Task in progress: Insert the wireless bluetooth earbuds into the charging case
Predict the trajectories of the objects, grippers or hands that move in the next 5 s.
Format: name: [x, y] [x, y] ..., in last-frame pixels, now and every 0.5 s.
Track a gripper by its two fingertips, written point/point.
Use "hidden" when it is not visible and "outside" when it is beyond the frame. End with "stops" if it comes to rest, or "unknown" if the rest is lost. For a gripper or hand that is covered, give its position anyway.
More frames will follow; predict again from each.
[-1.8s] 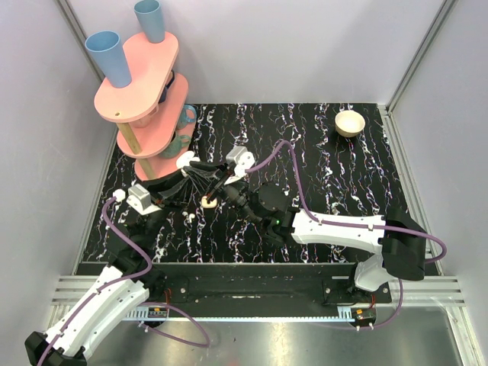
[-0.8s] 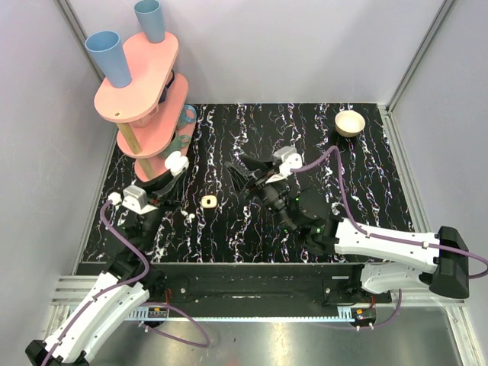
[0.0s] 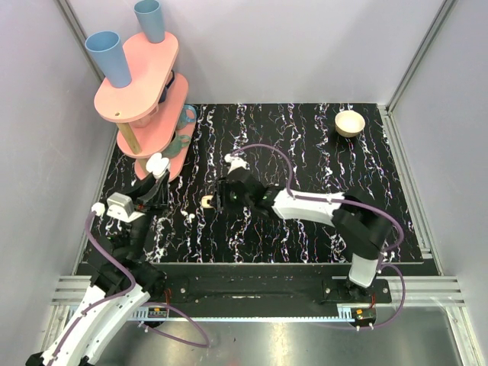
white earbud: [191, 217] [191, 217] hidden hidden hidden [246, 208] [245, 211] [245, 213] hidden hidden hidden
right gripper: [213, 207]/[216, 193] [192, 213]/[193, 201] [187, 216]/[187, 207] [187, 218]/[185, 211] [206, 221]/[205, 216] [245, 206]/[246, 203] [242, 197]/[245, 191] [242, 201]/[243, 192] [247, 217]/[243, 208] stops

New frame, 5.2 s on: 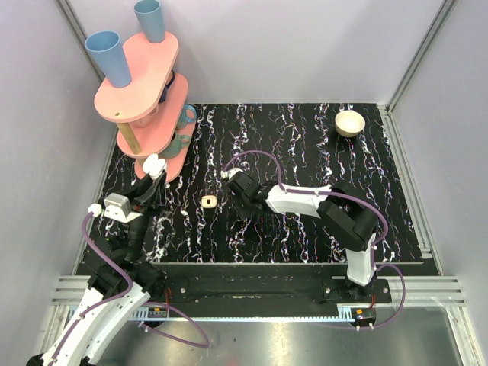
white charging case: [155, 166] [155, 166] [155, 166] [166, 167] [178, 168] [186, 169] [194, 170] stops
white earbud: [156, 173] [156, 173] [156, 173] [166, 174] [177, 174] [185, 175] [193, 176] stops
white earbud: hidden hidden hidden hidden hidden hidden [203, 160] [198, 163] [197, 164] stops
left gripper: [151, 174]/[164, 173] [151, 174]/[164, 173] [151, 174]/[164, 173] [161, 174]/[174, 175] [173, 175]/[186, 177] [181, 176]/[193, 179] [189, 176]/[201, 181] stops
right gripper: [245, 217]/[242, 212] [245, 217]/[242, 212] [245, 216]/[242, 211] [238, 176]/[237, 172] [226, 159]/[226, 155] [215, 160]/[215, 156] [204, 161]/[204, 158] [199, 164]/[199, 161] [197, 165]/[197, 162] stops

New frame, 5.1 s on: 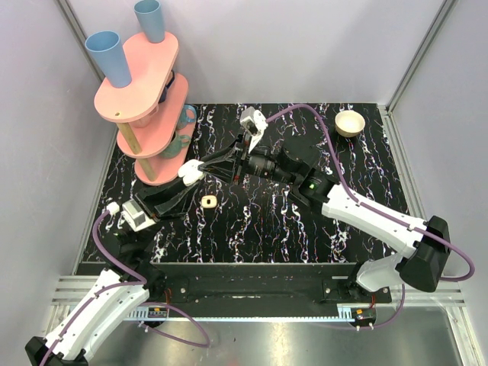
right gripper: [198, 169]/[198, 165] [199, 168]/[204, 155] [211, 151]/[211, 146] [203, 158]/[203, 155] [201, 159]/[201, 156] [200, 160]/[200, 157] [200, 160]/[200, 157] [200, 161]/[200, 158] [199, 162]/[199, 159] [200, 163]/[200, 160] [204, 175]/[207, 167]

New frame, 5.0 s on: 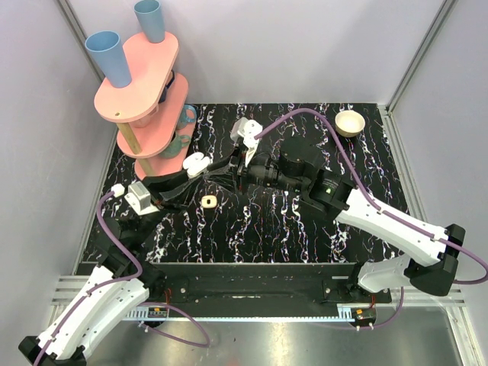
right gripper: [204, 176]/[207, 168] [211, 162]/[212, 156] [214, 153]/[214, 150] [213, 155]/[213, 152] [212, 157]/[212, 154] [211, 159]/[211, 156] [211, 161]/[211, 158] [215, 157]/[215, 154] [211, 158]/[211, 155] [210, 155]/[210, 152] [213, 153]/[213, 150]

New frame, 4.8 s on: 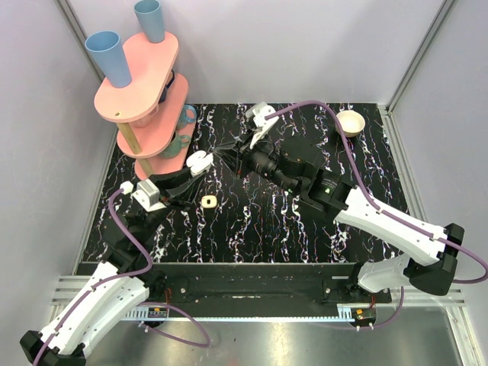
white charging case: [200, 162] [198, 162] [197, 161] [198, 160] [200, 160] [201, 159] [200, 162] [198, 161] [205, 163] [214, 167] [228, 179]
white earbud: [198, 168] [196, 168] [195, 167] [197, 165] [200, 165] [200, 165] hidden hidden hidden [211, 169] hidden
white earbud: [207, 160] [206, 160] [205, 159] [206, 158] [207, 158] [206, 159] hidden hidden hidden [218, 163] hidden
left gripper: [194, 169]/[206, 173] [192, 168]/[204, 173] [191, 168]/[203, 172] [192, 166]/[204, 171] [194, 166]/[207, 171] [196, 165]/[207, 170] [196, 165]/[207, 170] [194, 164]/[205, 169] [201, 167]/[212, 172] [209, 171]/[219, 176] [222, 179]/[230, 186]
right gripper: [213, 151]/[213, 148] [212, 156]/[212, 153] [211, 158]/[211, 155] [211, 158]/[211, 155] [213, 155]/[213, 152] [206, 156]/[206, 153] [200, 158]/[200, 155] [196, 156]/[196, 153] [208, 153]/[208, 150] [217, 150]/[217, 147] [213, 155]/[213, 151]

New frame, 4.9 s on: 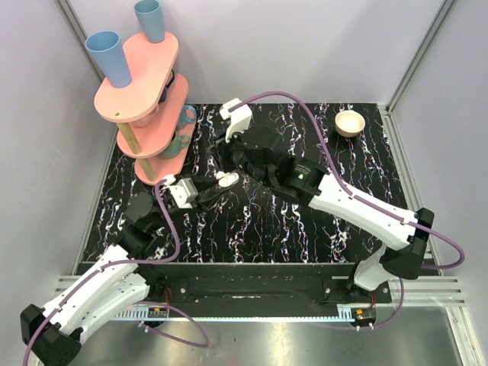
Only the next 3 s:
white charging case: [227, 179] [230, 179] [248, 182] [255, 189] [261, 194] stops
left gripper: [222, 179]/[230, 186] [225, 178]/[233, 186] [245, 180]/[248, 189] [252, 185]/[256, 195] [258, 188]/[263, 200] [256, 186]/[261, 199] [242, 167]/[252, 180]
right gripper: [212, 153]/[212, 149] [217, 168]/[217, 164] [280, 151]/[279, 134] [280, 167]/[281, 147] [280, 181]/[283, 158] [279, 181]/[283, 159] [284, 177]/[285, 153]

